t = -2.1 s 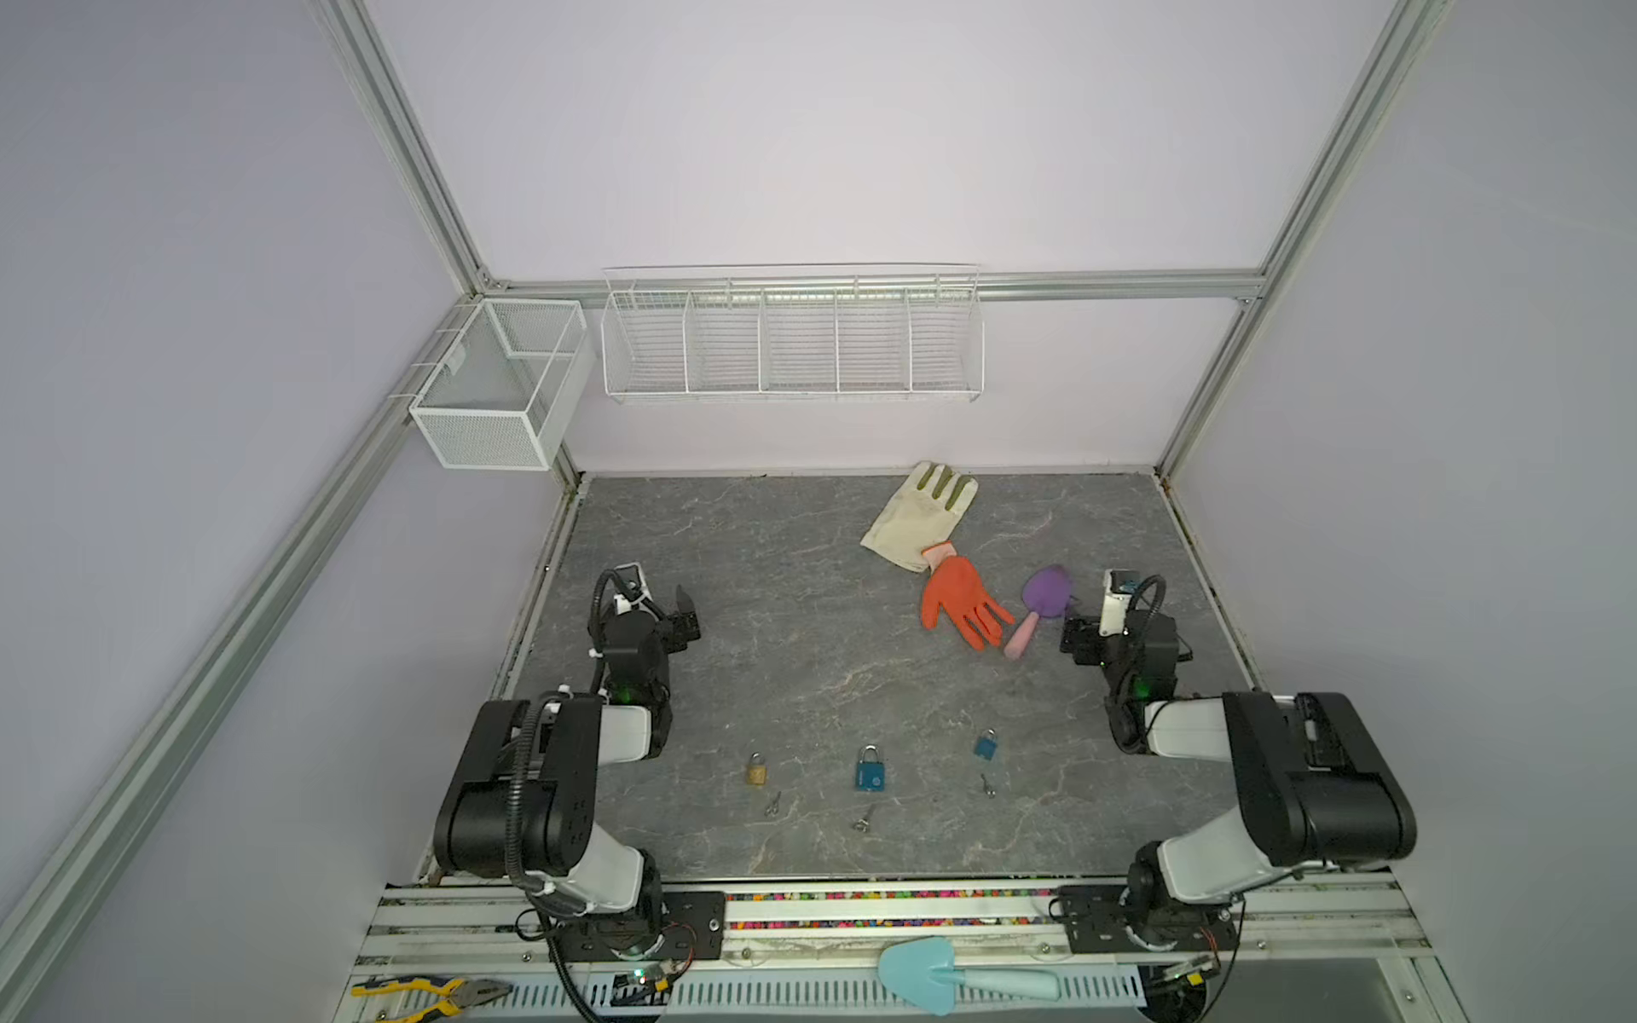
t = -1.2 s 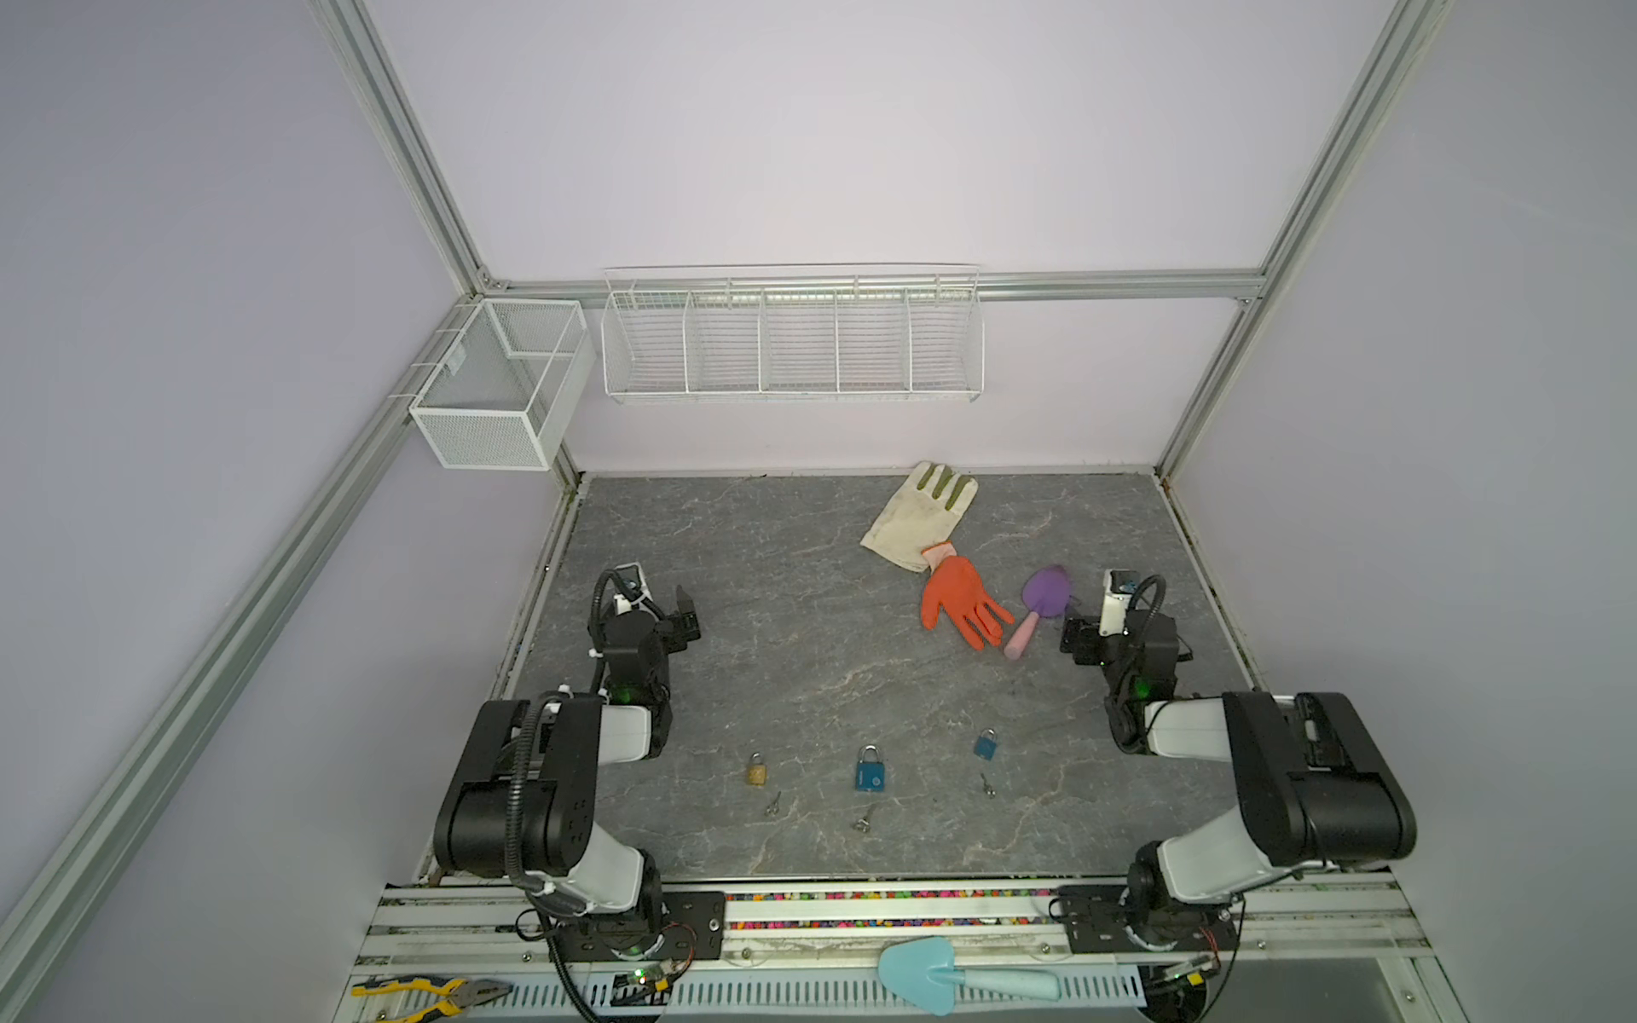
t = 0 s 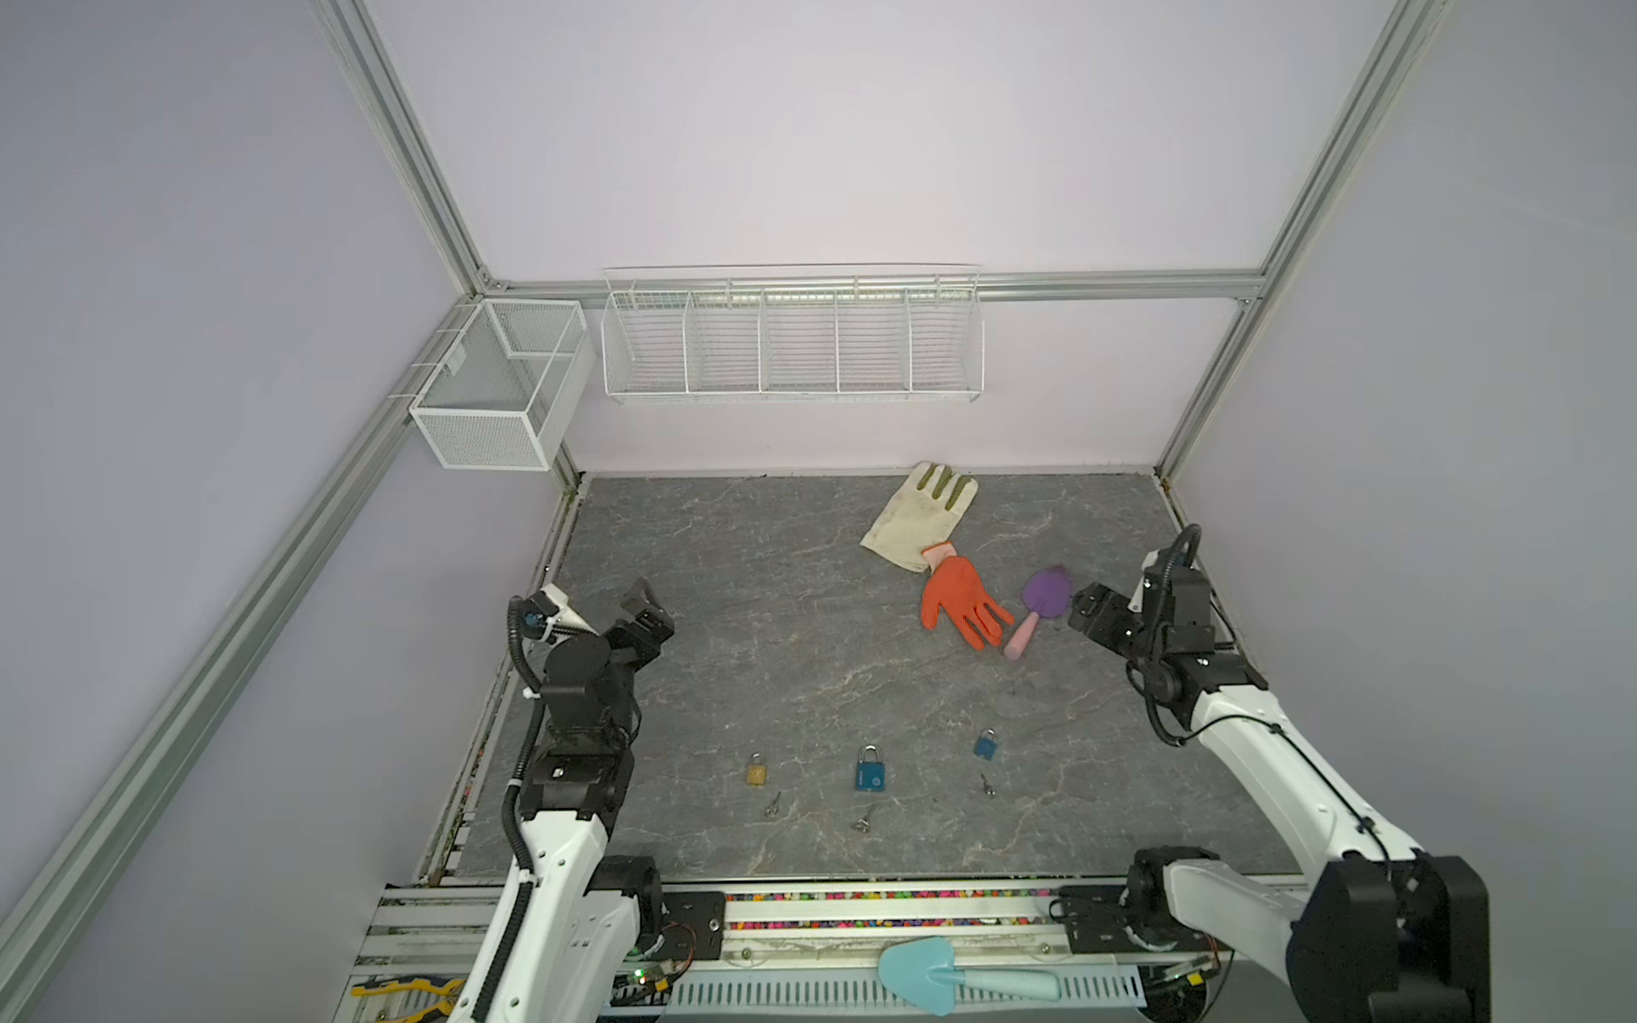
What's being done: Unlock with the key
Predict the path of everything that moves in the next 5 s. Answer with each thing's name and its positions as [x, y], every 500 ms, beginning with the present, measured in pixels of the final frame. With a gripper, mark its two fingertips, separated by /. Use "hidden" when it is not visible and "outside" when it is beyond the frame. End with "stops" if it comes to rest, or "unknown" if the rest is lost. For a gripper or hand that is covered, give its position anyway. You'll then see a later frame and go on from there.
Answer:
robot's left gripper: [587, 626]/[642, 584] [649, 678]/[701, 641] [681, 730]/[730, 695] [669, 739]/[716, 698] [654, 729]/[701, 685] [643, 738]/[691, 692] [642, 737]/[690, 691] [645, 738]/[691, 691] [630, 735]/[677, 687] stops
robot's right gripper: [1075, 597]/[1125, 623] [940, 646]/[993, 650] [821, 756]/[877, 734] [767, 812]/[819, 777] [757, 811]/[808, 788] [754, 809]/[803, 787] [773, 818]/[818, 795] [797, 819]/[838, 795] [772, 817]/[804, 796] [774, 818]/[791, 802] [775, 815]/[786, 803]

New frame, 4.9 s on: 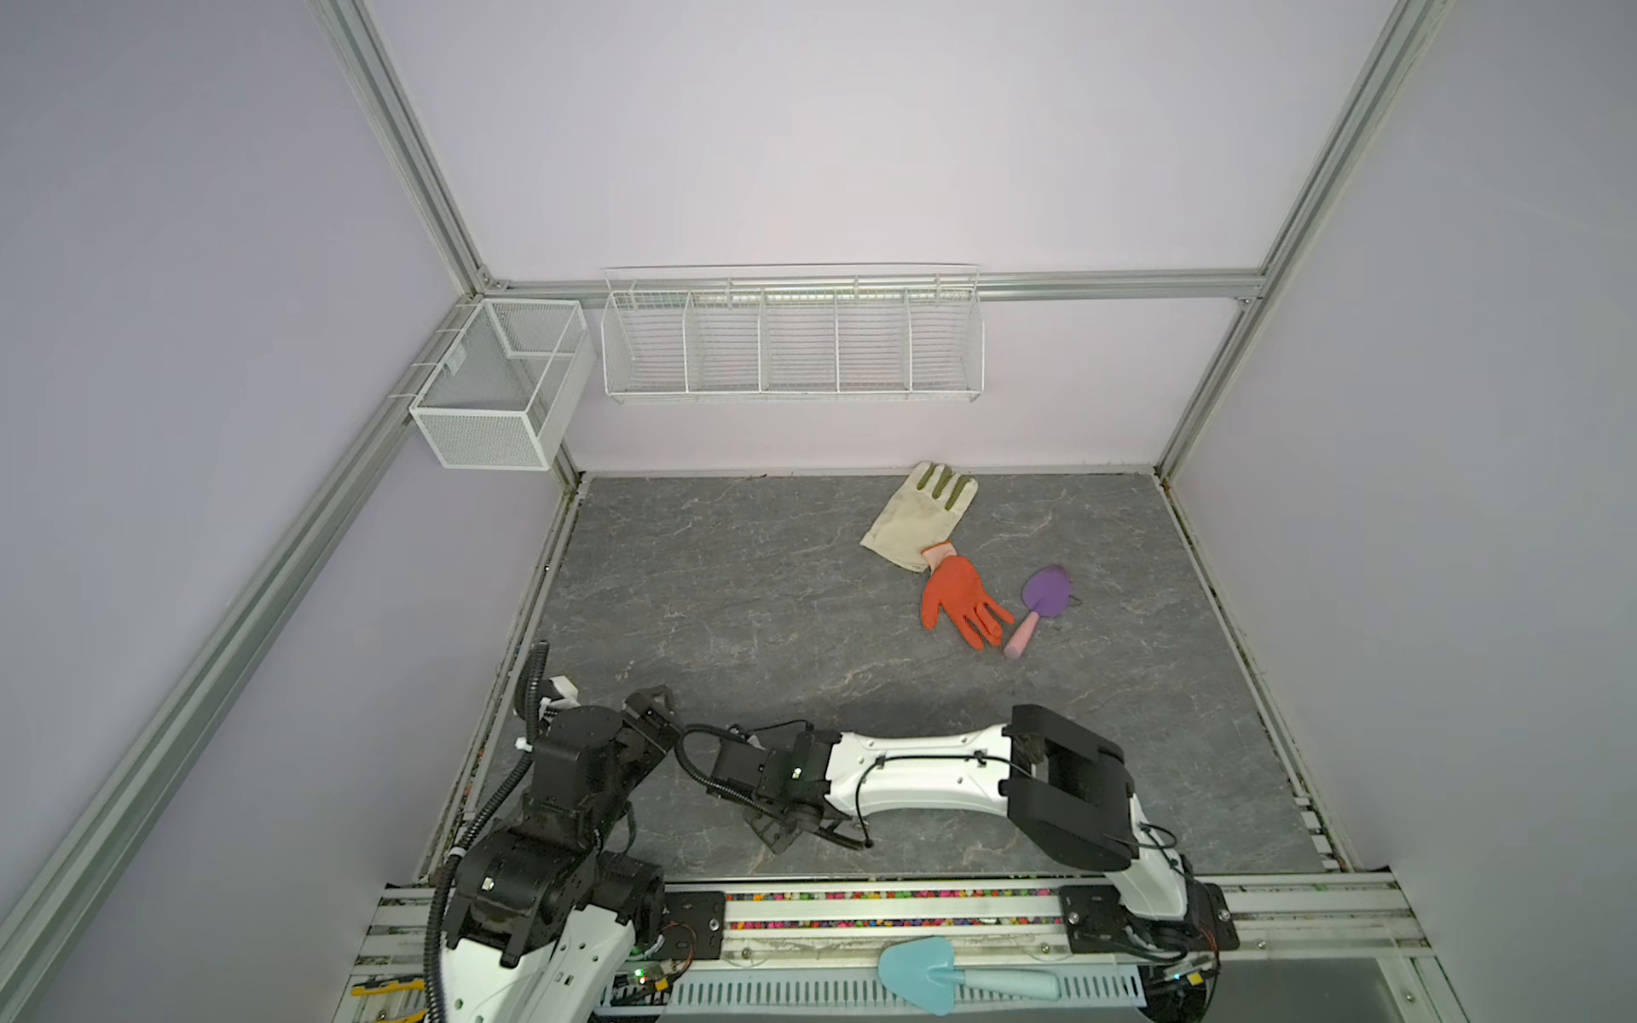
robot's left gripper: [619, 741]/[666, 692] [618, 741]/[666, 692] [618, 741]/[666, 692] [623, 742]/[670, 692] [676, 710]/[718, 670] [753, 662]/[782, 642] [817, 666]/[837, 658] [830, 666]/[840, 662] [835, 667]/[837, 666] [820, 640]/[822, 640] [836, 583]/[838, 583]
robot's right gripper: [774, 816]/[787, 803] [777, 813]/[786, 803] [782, 808]/[785, 805] [803, 797]/[805, 795] [815, 743]/[817, 741] [833, 706]/[834, 704] [839, 701]/[840, 699] [842, 697]/[843, 695] [844, 698]/[845, 695] [844, 707]/[862, 673] [872, 650]/[888, 634]

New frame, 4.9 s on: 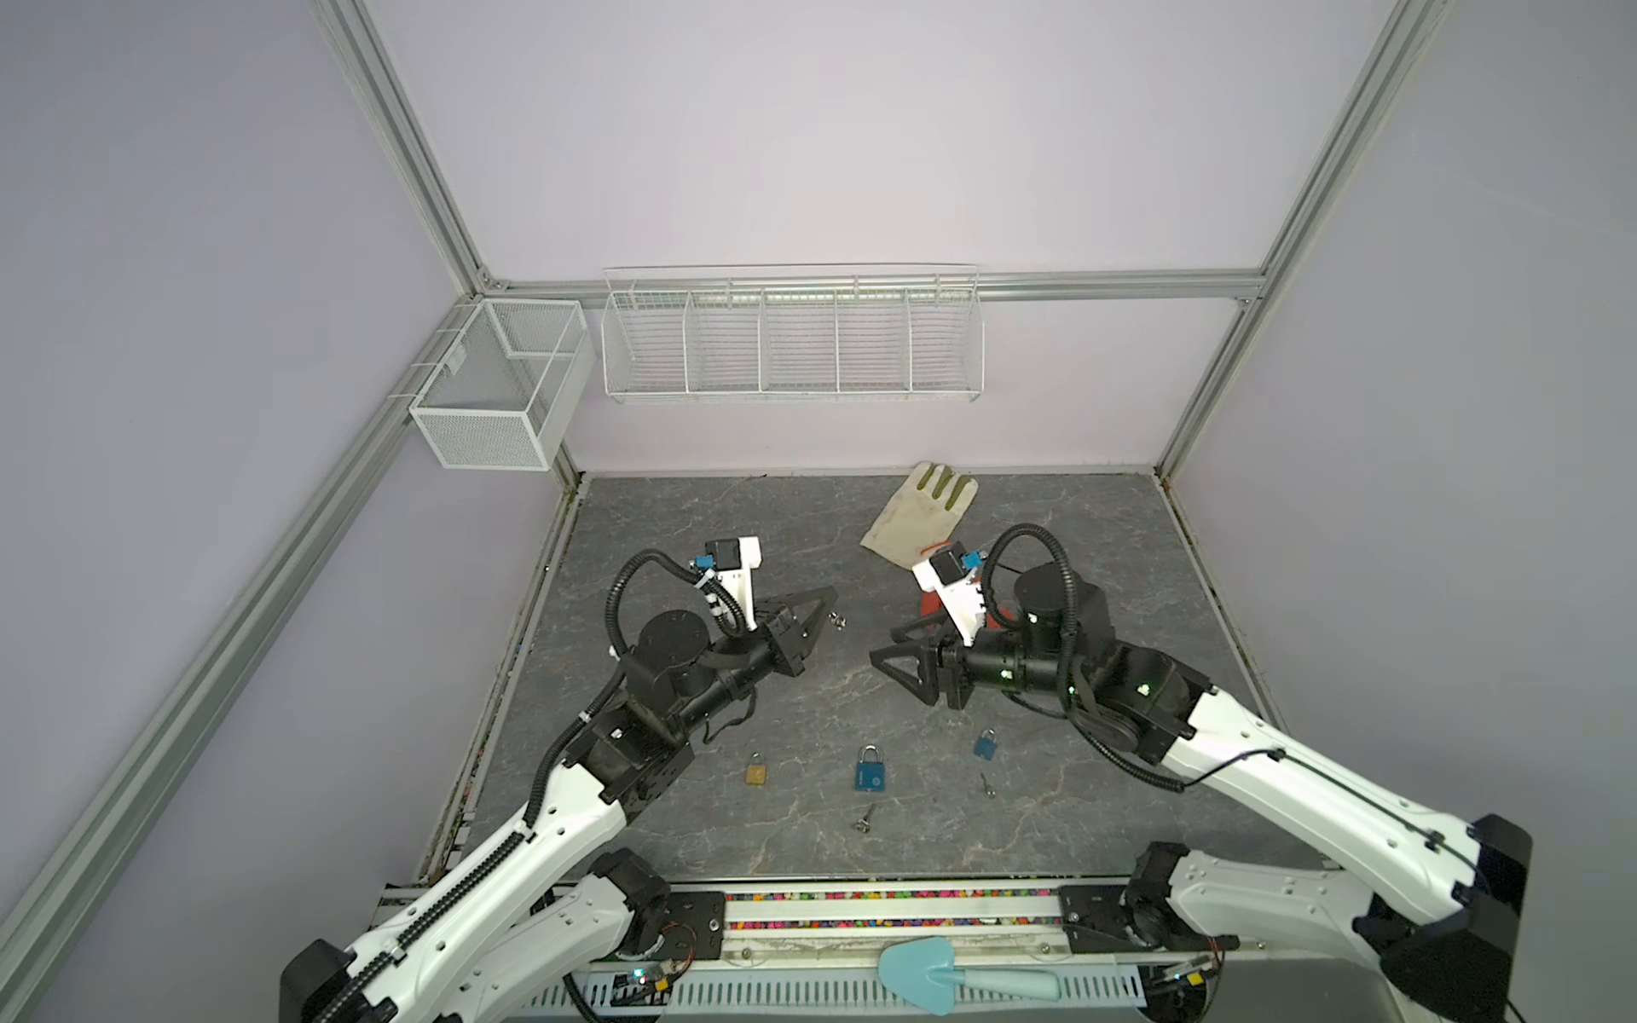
small silver key: [839, 619] [847, 593] [848, 589] [850, 586] [852, 585] [852, 583] [852, 583] [852, 583] [850, 583] [850, 591] [861, 623]
robot's left gripper: [831, 592]/[833, 592] [841, 567]/[843, 567] [842, 564]/[843, 564] [847, 559]/[849, 559] [847, 560]/[849, 560] [846, 559]/[848, 560] [848, 558]/[850, 558] [848, 559]/[850, 559] [848, 559]/[849, 559] [838, 562]/[849, 564] [782, 601]/[810, 596]
robot's right gripper: [870, 659]/[889, 637] [850, 612]/[858, 609] [846, 601]/[850, 600] [846, 603]/[849, 602] [848, 602]/[850, 600] [853, 598]/[855, 597] [852, 599]/[854, 597] [850, 598]/[852, 597] [851, 597]/[851, 597] [850, 600]/[851, 600] [867, 636]/[868, 636]

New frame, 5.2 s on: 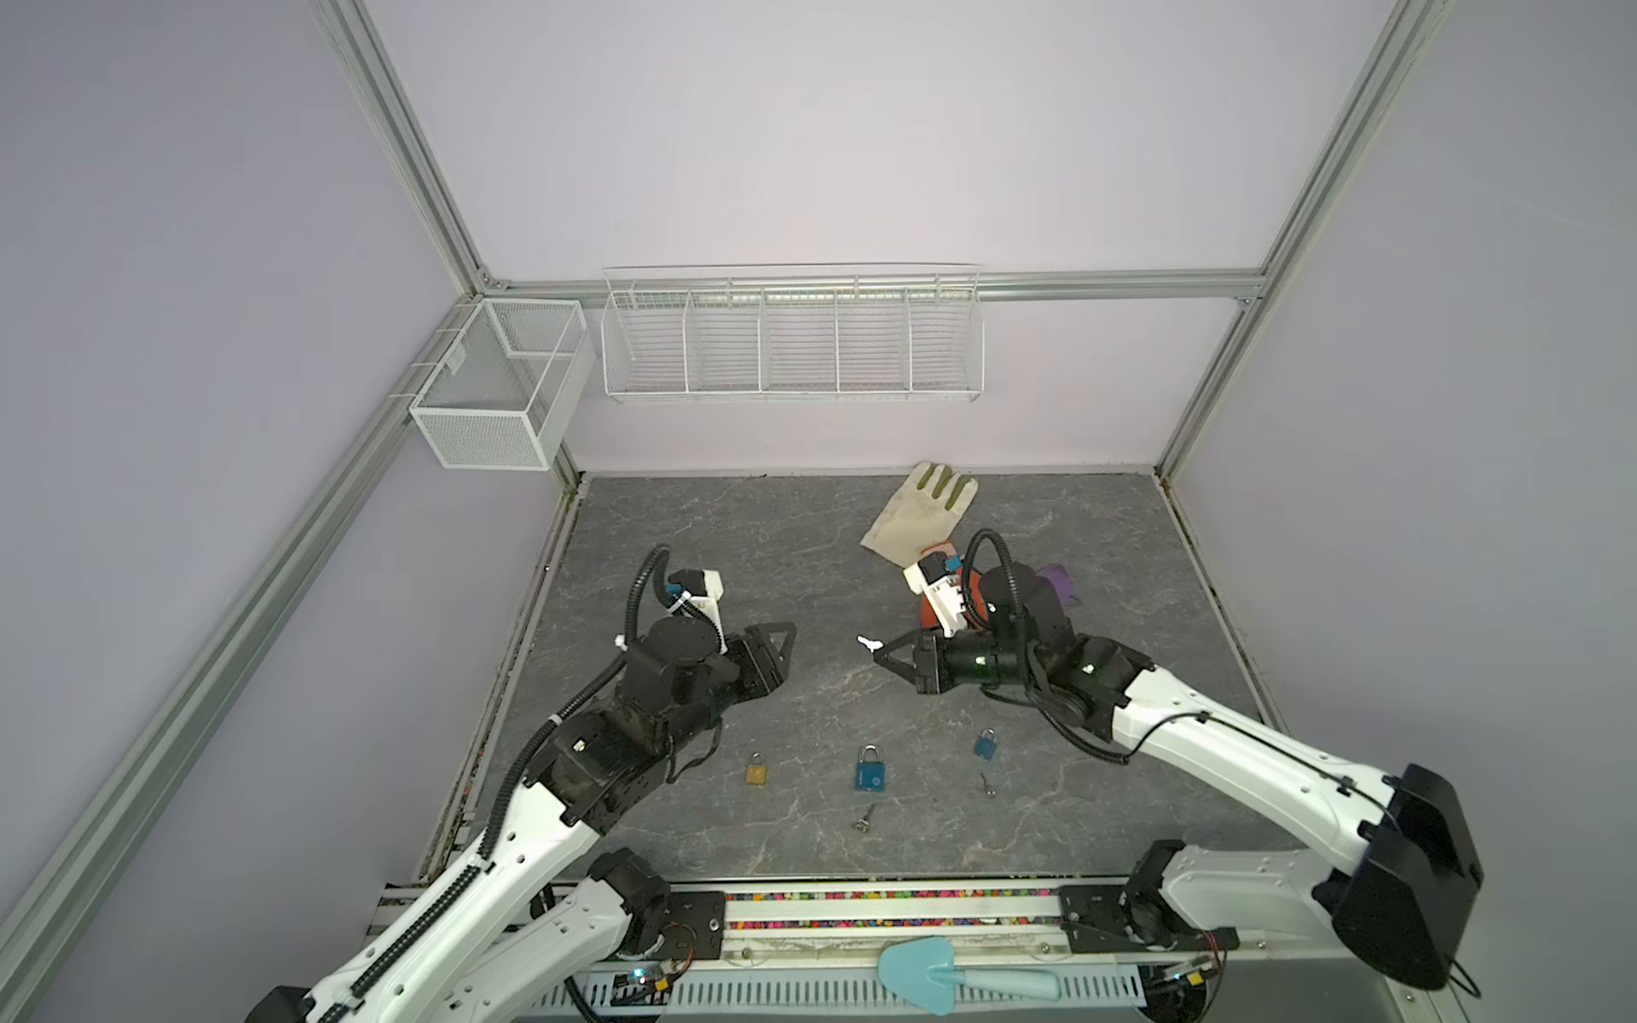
small brass padlock: [754, 770] [754, 770] hidden hidden hidden hidden hidden hidden [816, 632] stops
small silver key: [870, 642] [864, 696] [877, 708] [882, 708] [886, 707] [891, 706] [883, 697] [866, 681] [850, 666] [840, 651] [833, 640]
robot's left gripper: [758, 640]/[792, 629] [747, 732]/[789, 719] [739, 770]/[781, 759] [750, 774]/[779, 765] [750, 773]/[771, 768] [753, 770]/[768, 766] [765, 742]/[779, 734] [809, 657]/[818, 645] [812, 636]/[817, 623] stops
robot's right gripper: [874, 658]/[875, 657] [873, 711]/[875, 711] [883, 722]/[885, 721] [887, 717]/[888, 716] [890, 717]/[891, 716] [894, 715]/[895, 715] [906, 715]/[907, 714] [885, 703]/[887, 702] [854, 681]/[855, 681] [840, 661]/[841, 660] [839, 652]/[841, 652]

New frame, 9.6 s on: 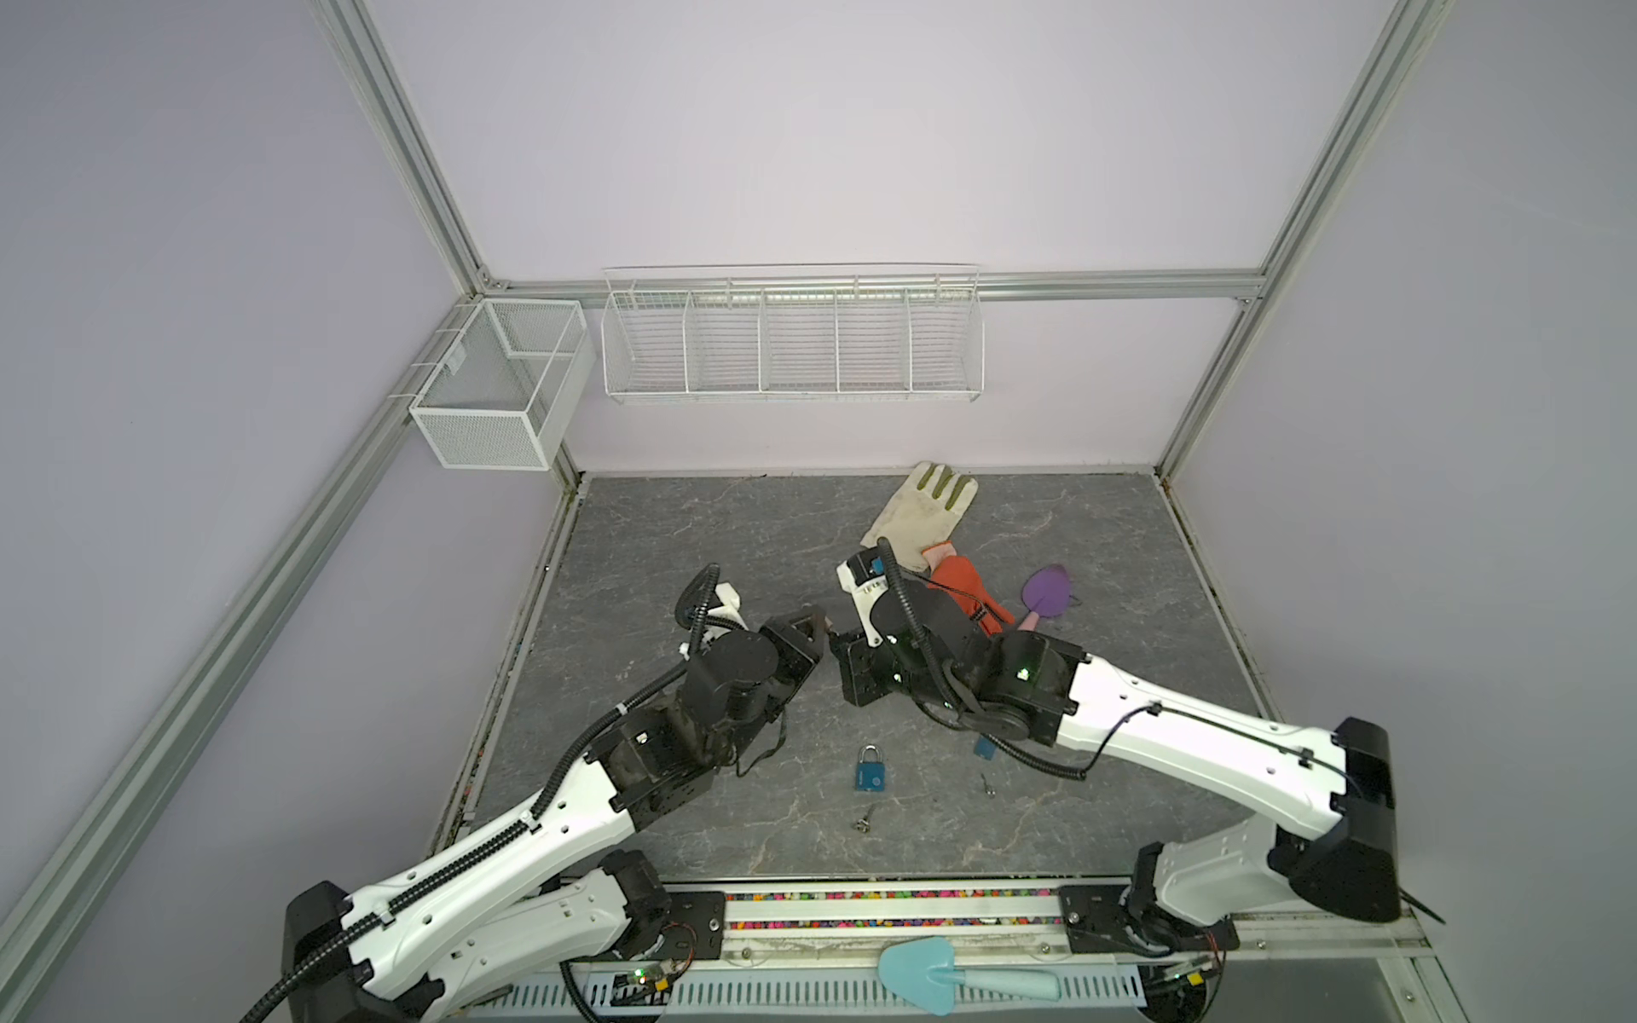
small brass padlock: [821, 619] [809, 618] [798, 617] [798, 613] [806, 611] [816, 608] [816, 609] [814, 616] [811, 618] [804, 613] [784, 606]
small silver key: [829, 629] [821, 631] [812, 634] [812, 631] [818, 628] [829, 623] [831, 621] hidden hidden hidden [788, 619]
robot's right gripper: [831, 643]/[833, 642] [813, 644]/[814, 643] [812, 646]/[813, 646] [809, 643]/[811, 642] [818, 642]/[819, 642] [833, 633]/[835, 632] [828, 634]/[830, 633] [823, 636]/[824, 635] [824, 636]/[826, 635] [818, 641]/[836, 627] [852, 621]/[906, 595]

